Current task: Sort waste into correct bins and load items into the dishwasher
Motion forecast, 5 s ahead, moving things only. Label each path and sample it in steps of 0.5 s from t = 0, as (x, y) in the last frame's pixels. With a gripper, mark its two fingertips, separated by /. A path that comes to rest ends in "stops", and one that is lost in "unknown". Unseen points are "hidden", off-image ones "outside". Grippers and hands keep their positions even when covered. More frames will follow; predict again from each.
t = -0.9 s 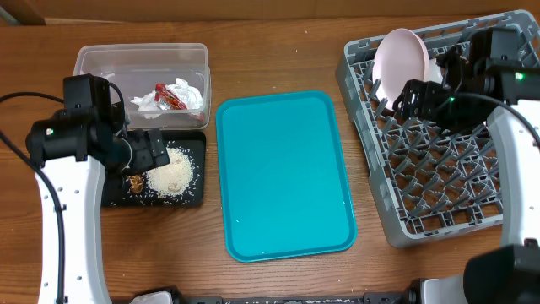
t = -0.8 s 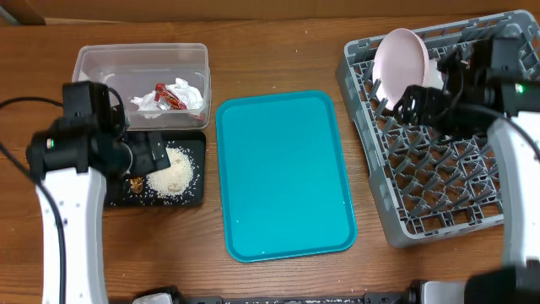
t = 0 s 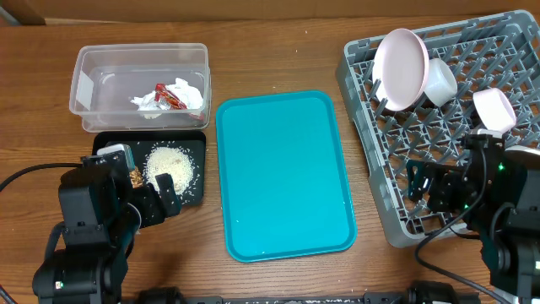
robot's left gripper: (121, 192)/(170, 179) (121, 192)/(170, 179) (122, 192)/(171, 179) (122, 193)/(171, 179) (122, 193)/(171, 179) (122, 193)/(171, 179) (122, 193)/(171, 179) (122, 193)/(171, 179) (122, 193)/(171, 179) (127, 181)/(175, 173) (135, 173)/(180, 168)
robot's right gripper: (402, 170)/(452, 174) (402, 170)/(452, 173) (395, 179)/(448, 176) (393, 194)/(445, 187) (396, 175)/(449, 169) (389, 174)/(438, 170) stops

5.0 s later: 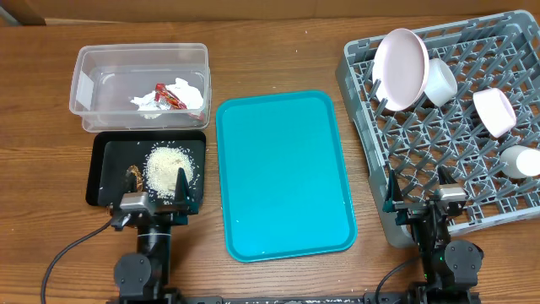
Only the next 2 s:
robot's left gripper: (135, 173)/(180, 168) (143, 182)/(185, 176) stops

